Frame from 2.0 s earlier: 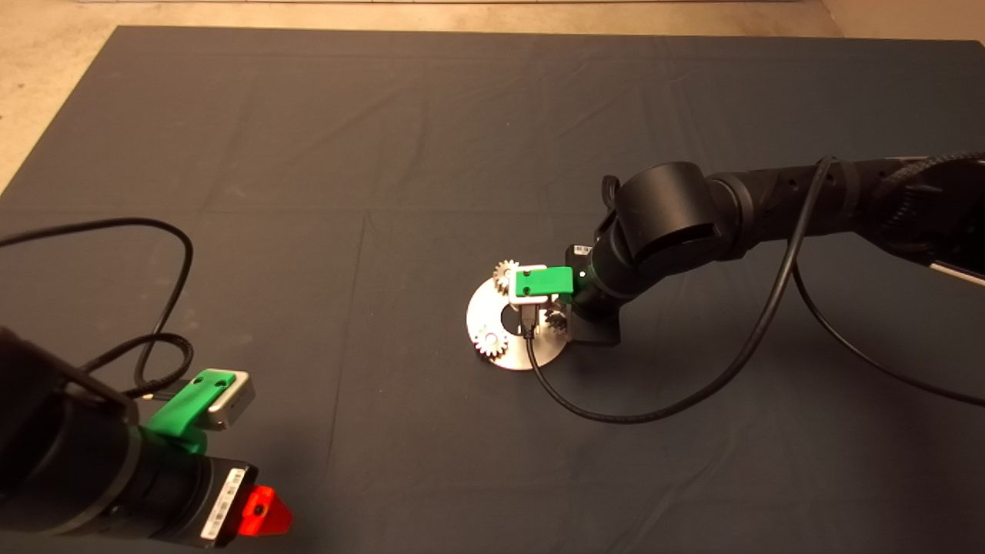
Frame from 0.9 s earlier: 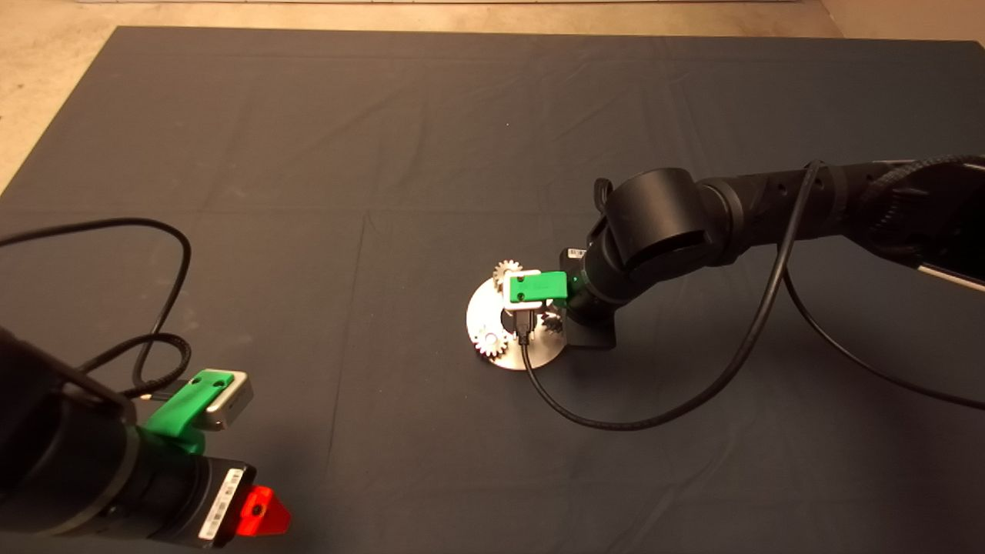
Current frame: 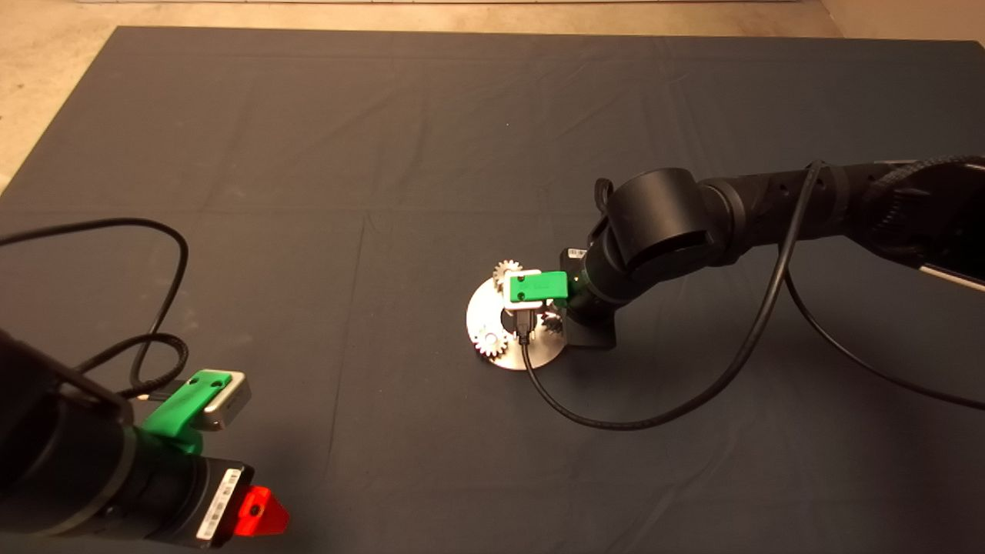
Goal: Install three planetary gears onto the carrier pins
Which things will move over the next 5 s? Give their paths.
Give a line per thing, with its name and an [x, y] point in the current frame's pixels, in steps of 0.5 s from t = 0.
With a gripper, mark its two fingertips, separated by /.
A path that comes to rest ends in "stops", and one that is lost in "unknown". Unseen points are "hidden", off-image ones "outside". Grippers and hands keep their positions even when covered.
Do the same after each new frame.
small silver gear: [552, 322] [554, 322] [556, 323] [558, 325] [560, 327] [559, 314] [566, 297] [576, 298] [571, 304] [561, 304] [558, 301]
robot's right gripper: [563, 327]/[563, 302] [564, 327]/[563, 302] [566, 328]/[566, 303] [569, 333]/[568, 308] [569, 337]/[568, 311] [568, 323]/[568, 299] [580, 308]/[582, 284] [589, 315]/[590, 291] [585, 317]/[587, 294] [568, 318]/[570, 295] [566, 309]/[569, 286]

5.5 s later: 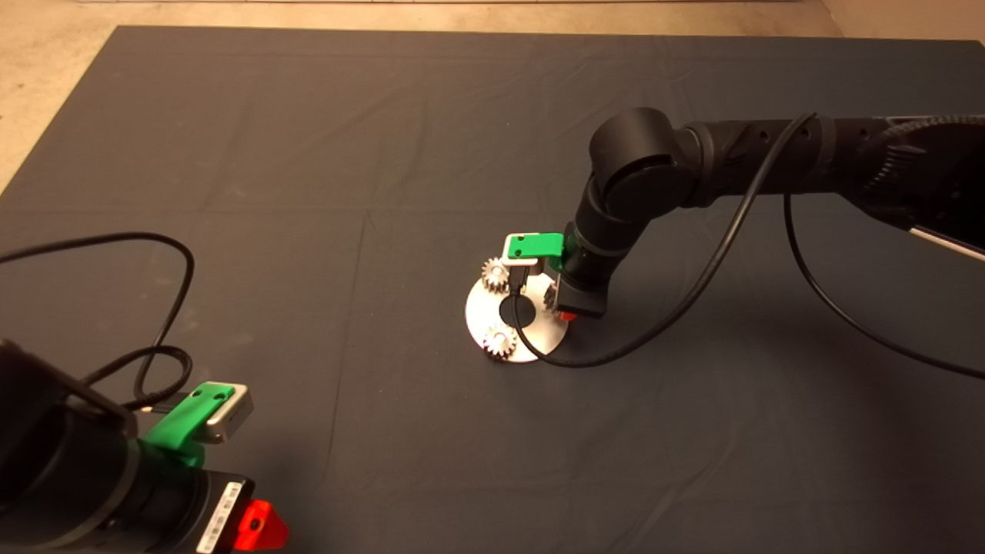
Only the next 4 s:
robot's right gripper: [565, 307]/[569, 285] [566, 306]/[569, 284] [565, 306]/[569, 284] [565, 306]/[569, 284] [565, 310]/[568, 288] [564, 310]/[568, 288] [564, 311]/[568, 287] [562, 315]/[567, 285] [591, 306]/[595, 266]

